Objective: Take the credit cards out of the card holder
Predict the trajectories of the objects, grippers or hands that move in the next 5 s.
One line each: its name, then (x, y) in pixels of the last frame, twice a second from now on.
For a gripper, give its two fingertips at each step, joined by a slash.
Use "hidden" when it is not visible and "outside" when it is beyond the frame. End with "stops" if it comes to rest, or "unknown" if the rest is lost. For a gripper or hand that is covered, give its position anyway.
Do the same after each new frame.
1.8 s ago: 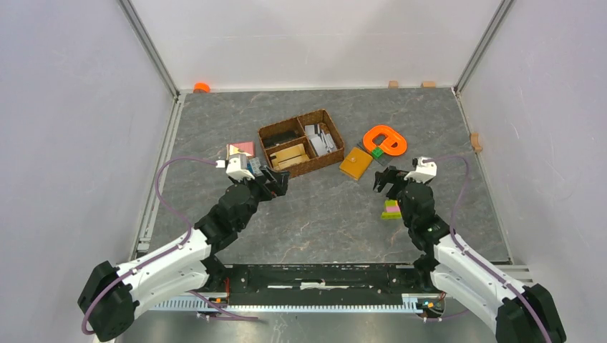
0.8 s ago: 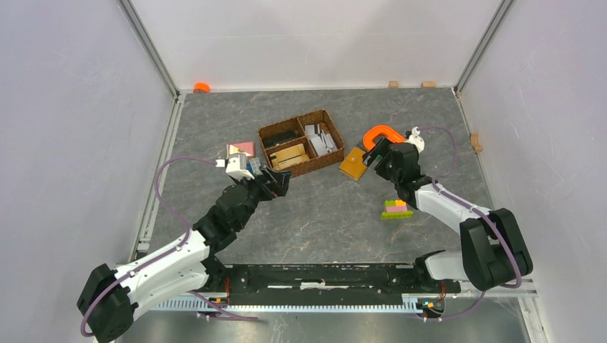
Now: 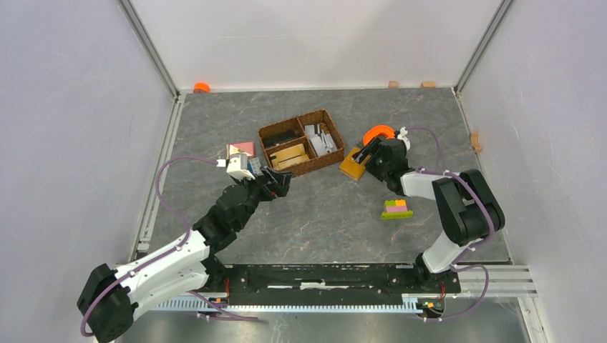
orange card holder: (356, 164) (350, 161) (347, 159) (347, 159) (347, 160) (347, 165) (347, 180) (345, 191) (345, 192) stops
robot's left gripper: (269, 175)/(290, 171) (269, 175)/(290, 171) (272, 177)/(292, 174) (280, 178)/(301, 178) (281, 179)/(302, 179) (281, 178)/(302, 178) (286, 182)/(306, 183) (309, 185)/(328, 190) (306, 182)/(327, 188) (303, 188)/(323, 193) (309, 186)/(328, 190)
robot's right gripper: (356, 155)/(370, 167) (361, 157)/(365, 159) (360, 174)/(360, 174) (356, 148)/(362, 149) (353, 132)/(353, 132) (350, 145)/(350, 145) (345, 170)/(345, 170) (347, 180)/(356, 178) (352, 188)/(363, 187) (351, 191)/(359, 192) (346, 191)/(352, 192)

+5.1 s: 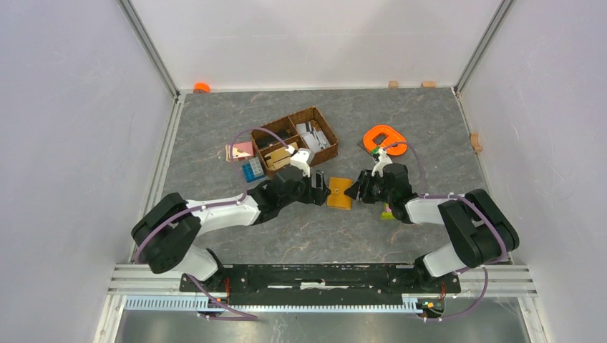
robot's left gripper: (310, 186)/(329, 191) (325, 186)/(344, 195) (322, 187)/(341, 195) (324, 186)/(335, 190) (326, 186)/(333, 188) (326, 186)/(332, 187) (321, 187)/(328, 187) (319, 187)/(333, 189) (326, 186)/(333, 187) (317, 184)/(321, 185) (311, 185)/(320, 186)

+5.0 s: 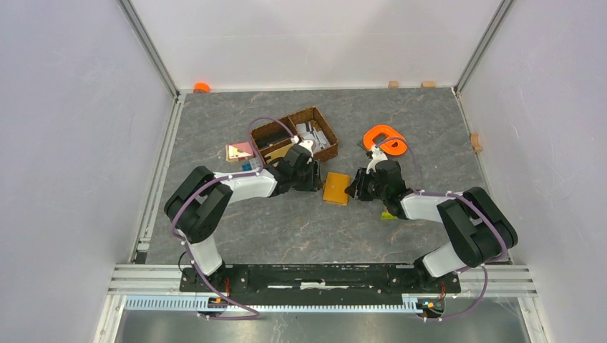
orange card holder: (337, 189) (337, 189) (337, 189) (337, 189) (337, 189) (332, 189) (328, 189) (326, 188) (323, 190) stops
robot's left gripper: (311, 185)/(321, 186) (318, 187)/(334, 190) (316, 180)/(328, 181) (313, 179)/(323, 180) (317, 182)/(317, 182) (316, 182)/(316, 182) (314, 184)/(314, 184) (320, 178)/(320, 178) (312, 178)/(312, 178) (302, 183)/(302, 183) (306, 190)/(306, 190)
robot's right gripper: (348, 189)/(352, 189) (348, 189)/(352, 189) (348, 189)/(352, 189) (347, 189)/(352, 189) (347, 189)/(352, 189) (344, 190)/(357, 189) (342, 191)/(361, 189) (334, 193)/(348, 187) (336, 194)/(348, 191) (329, 193)/(338, 191) (329, 196)/(332, 195)

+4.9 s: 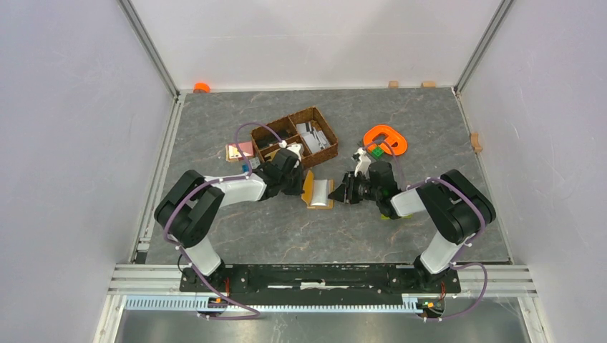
orange card holder: (318, 190) (326, 191) (327, 190) (329, 190) (330, 190) (327, 192) (324, 193) (324, 193) (319, 192) (319, 187) (321, 186)
robot's left gripper: (306, 190)/(306, 190) (312, 193)/(312, 193) (297, 188)/(297, 188) (293, 187)/(308, 188) (302, 188)/(316, 189) (304, 189)/(321, 191) (305, 187)/(322, 188) (305, 188)/(322, 189) (311, 187)/(316, 187) (308, 181)/(308, 181) (301, 188)/(310, 188)
robot's right gripper: (329, 196)/(332, 195) (337, 190)/(337, 190) (346, 188)/(346, 188) (346, 187)/(346, 187) (336, 195)/(336, 195) (324, 195)/(324, 195) (321, 194)/(321, 194) (320, 186)/(321, 185) (319, 185)/(320, 184) (324, 182)/(336, 177) (328, 190)/(344, 186)

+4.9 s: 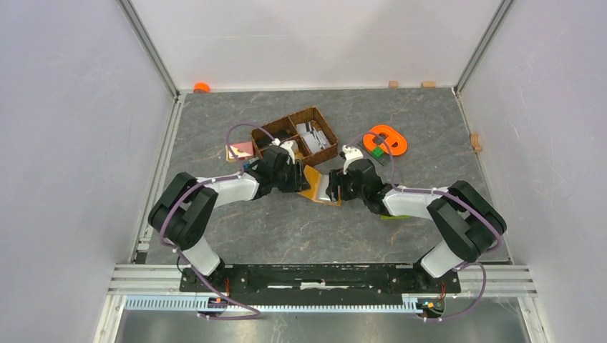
orange card holder: (321, 186) (322, 186) (321, 180) (321, 174) (322, 171) (321, 173) (321, 174) (323, 177) (322, 180) (317, 186) (313, 190)
robot's left gripper: (301, 187)/(309, 187) (313, 193)/(313, 193) (315, 192)/(315, 192) (318, 181)/(318, 181) (318, 181)/(318, 181) (318, 184)/(318, 184) (318, 186)/(318, 186) (318, 189)/(321, 189) (316, 192)/(328, 192) (312, 190)/(324, 189) (312, 189)/(323, 188)
robot's right gripper: (328, 190)/(345, 186) (326, 191)/(343, 187) (336, 186)/(355, 185) (332, 185)/(346, 182) (335, 180)/(341, 177) (337, 181)/(339, 180) (334, 183)/(337, 182) (334, 183)/(334, 183) (332, 187)/(332, 187) (328, 188)/(328, 188) (327, 193)/(327, 193)

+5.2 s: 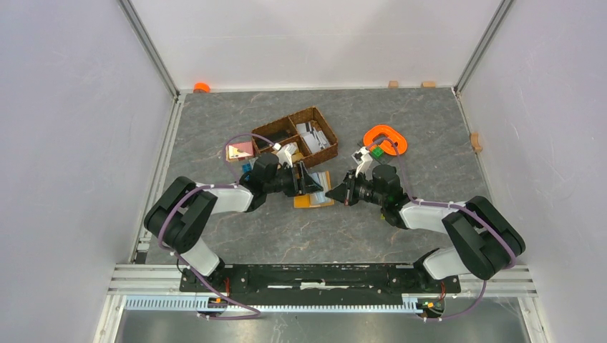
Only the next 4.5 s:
orange card holder: (313, 190) (315, 189) (316, 188) (320, 187) (323, 185) (320, 189) (317, 191) (322, 186) stops
robot's left gripper: (312, 190)/(322, 188) (314, 189)/(322, 188) (316, 188)/(321, 187) (304, 185)/(314, 183) (302, 186)/(318, 184) (309, 188)/(327, 189) (308, 190)/(325, 191) (292, 184)/(309, 182) (283, 181)/(302, 178) (297, 182)/(314, 182)

